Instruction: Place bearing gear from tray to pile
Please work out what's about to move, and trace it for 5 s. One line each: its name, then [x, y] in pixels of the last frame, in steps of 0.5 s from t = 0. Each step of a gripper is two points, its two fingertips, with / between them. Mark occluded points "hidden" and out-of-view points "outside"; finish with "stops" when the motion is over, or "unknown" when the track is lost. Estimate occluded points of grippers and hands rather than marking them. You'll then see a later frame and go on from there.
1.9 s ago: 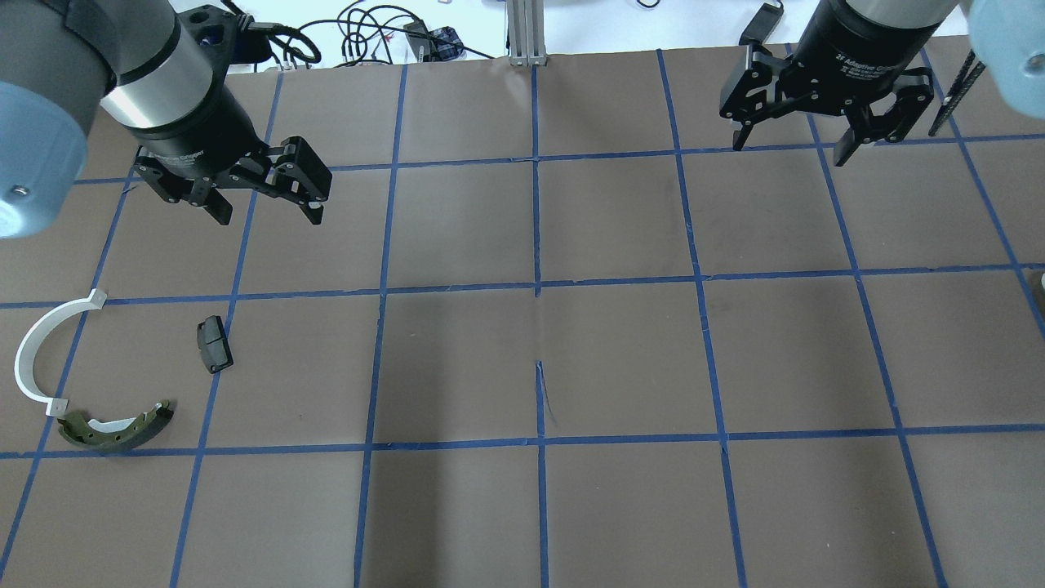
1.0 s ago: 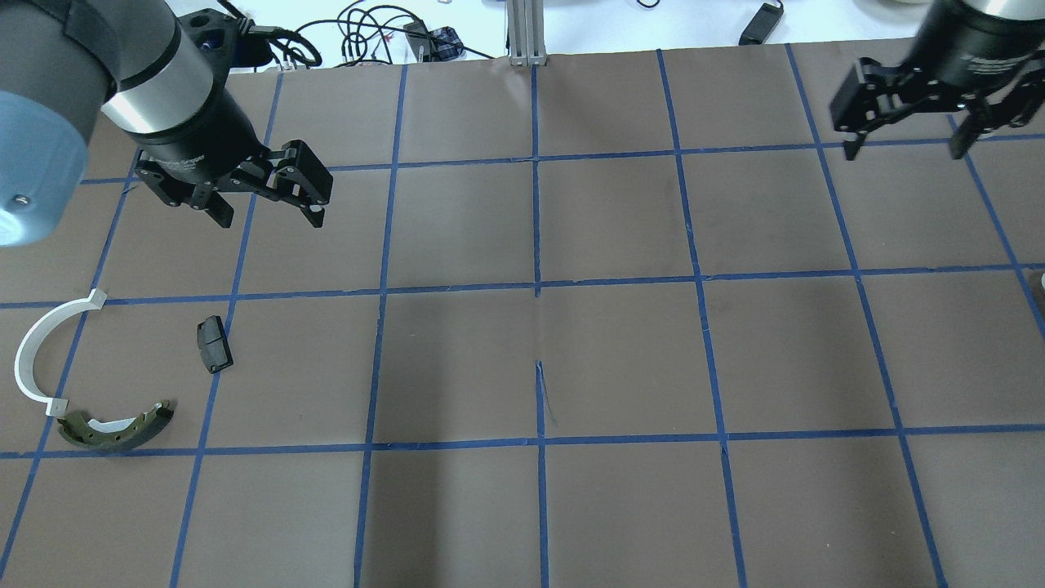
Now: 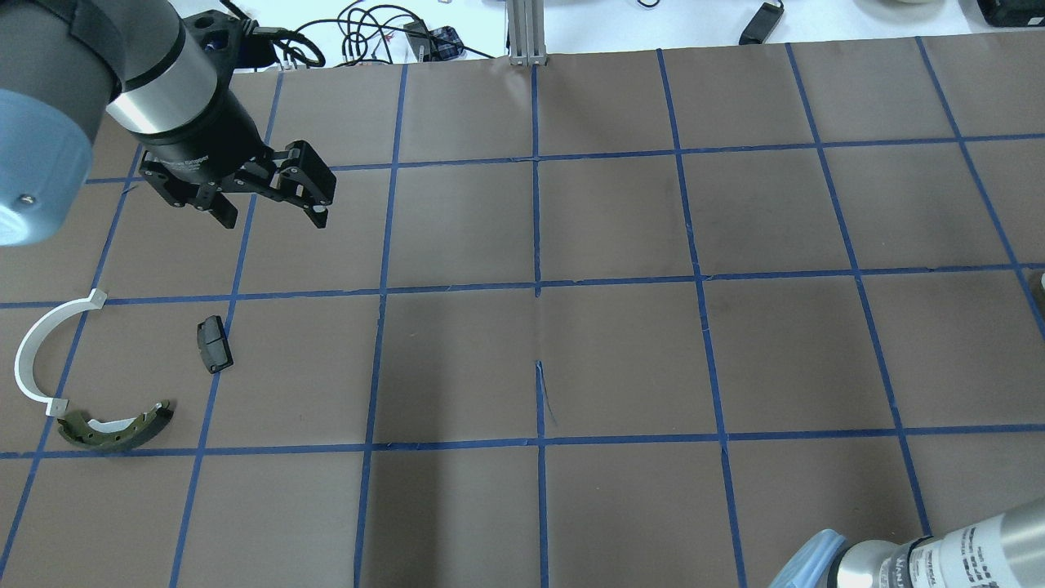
small black bearing gear: hidden hidden hidden hidden hidden hidden [1012, 256] [868, 250] [712, 254] [582, 266] [543, 275]
robot's right gripper: outside outside outside outside outside outside outside [875, 245]/[892, 246] [684, 240]/[698, 244] [571, 258]/[581, 265] [545, 259]/[559, 274]

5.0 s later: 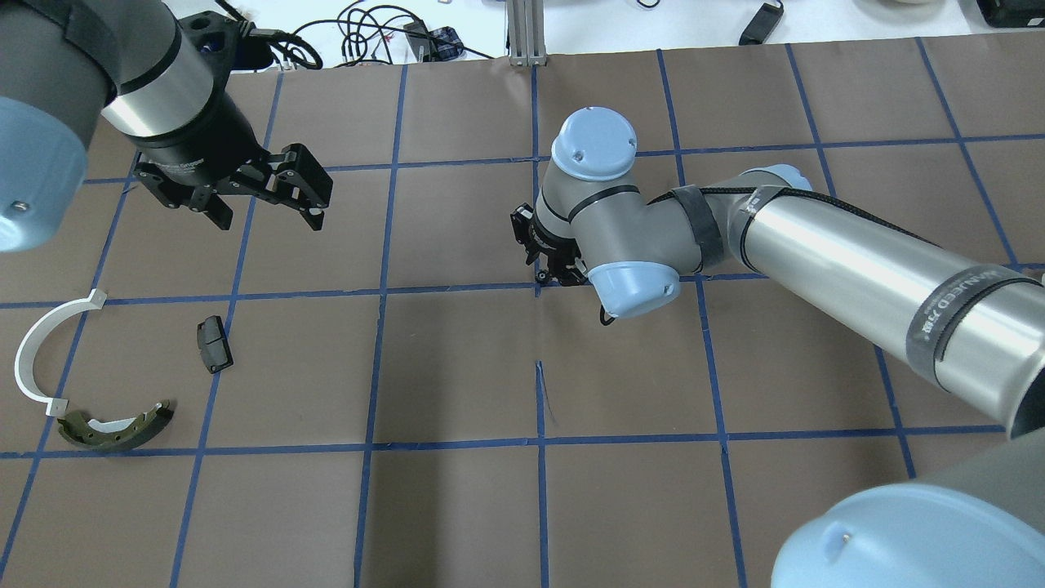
small black bearing gear: [542, 276] [542, 276] [542, 276] [542, 276] [542, 276] [542, 276] [542, 276] [530, 258] [456, 227] [317, 240] [218, 278]
robot's left gripper: [246, 222]/[326, 222] [252, 218]/[330, 217] [360, 206]/[429, 201] [488, 228]/[550, 226] [512, 256]/[567, 255] [524, 272]/[572, 271] [536, 280]/[567, 280] [542, 268]/[556, 268] [462, 228]/[477, 227] [324, 239]/[338, 240] [217, 278]/[231, 280]
robot's right gripper: [544, 257]/[561, 274] [600, 235]/[648, 262] [767, 232]/[834, 237] [961, 254]/[1018, 231] outside outside outside outside outside outside outside

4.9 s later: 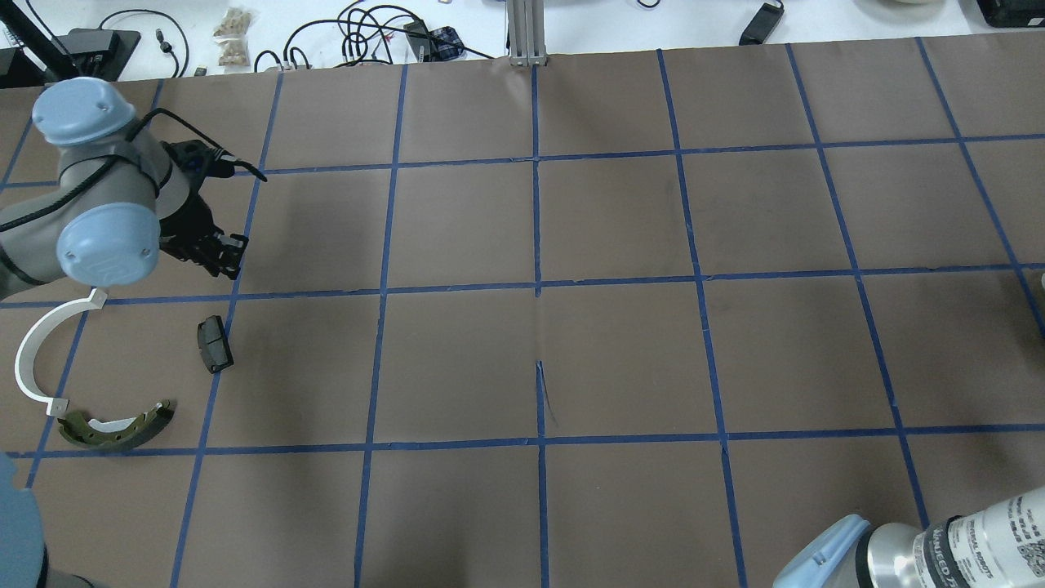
small black bearing gear: [230, 271] [166, 309] [163, 334] [167, 337] stops
small black bearing gear: hidden hidden hidden hidden [914, 280] [741, 265] [573, 255] [560, 267] [547, 279] [537, 287] [537, 287]
robot's left gripper: [235, 270]/[248, 272] [169, 313]/[182, 314] [174, 336]/[190, 337] [156, 311]/[204, 316] [166, 292]/[219, 294] [198, 281]/[256, 282] [216, 277]/[275, 277] [220, 276]/[279, 274] [229, 274]/[288, 271] [335, 249]/[397, 247] [459, 264]/[520, 264]
robot's right gripper: outside outside outside outside [931, 282]/[939, 270] [752, 263]/[765, 256] [603, 257]/[617, 255] [548, 271]/[561, 271] [534, 261]/[582, 261] [597, 196]/[662, 189] [698, 148]/[785, 139]

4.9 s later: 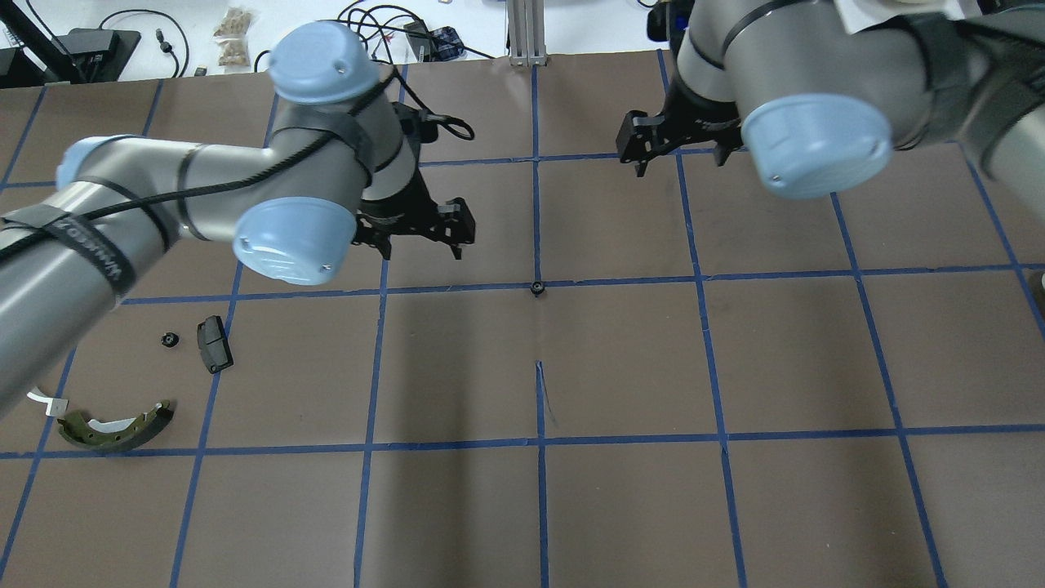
small black bearing gear: [537, 287] [537, 287] [537, 287] [537, 287] [537, 287] [533, 287] [491, 261] [359, 225] [188, 253] [142, 284] [152, 307]
robot's left gripper: [442, 261]/[504, 262] [499, 281]/[557, 277] [514, 293]/[569, 288] [524, 277]/[574, 271] [522, 285]/[569, 280] [531, 289]/[552, 286] [506, 267]/[520, 265] [346, 223]/[361, 223] [189, 250]/[203, 252] [148, 285]/[160, 289] [166, 301]/[177, 305]
robot's right gripper: [684, 153]/[766, 144] [721, 166]/[814, 159] stops

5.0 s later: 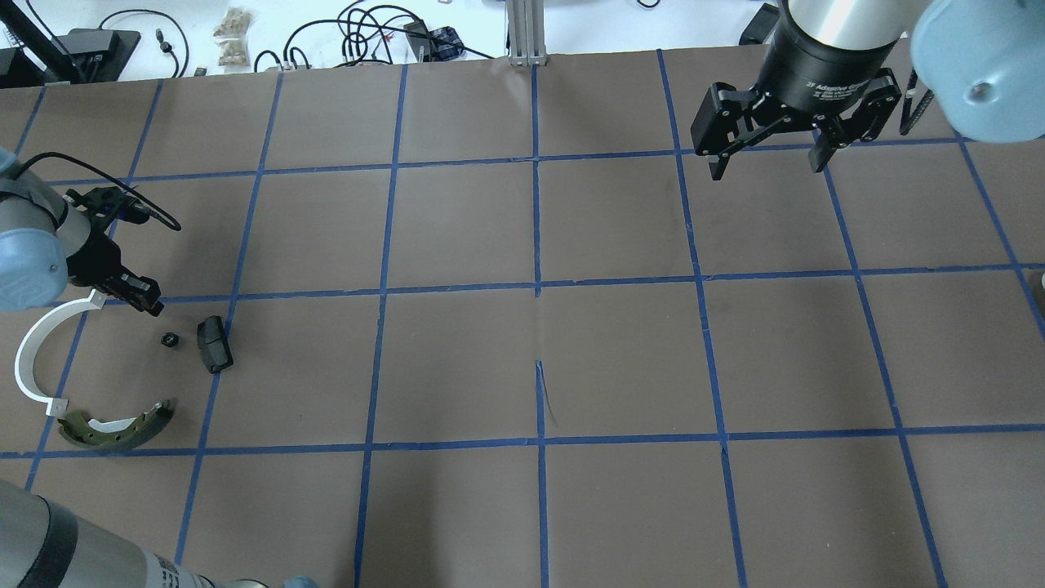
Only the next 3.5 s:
robot's left gripper: [166, 302]/[177, 306] [166, 313]/[178, 317] [157, 318]/[177, 322] [154, 300]/[186, 306] [223, 234]/[275, 242] [261, 186]/[333, 184] [261, 193]/[340, 192] [253, 193]/[333, 192]

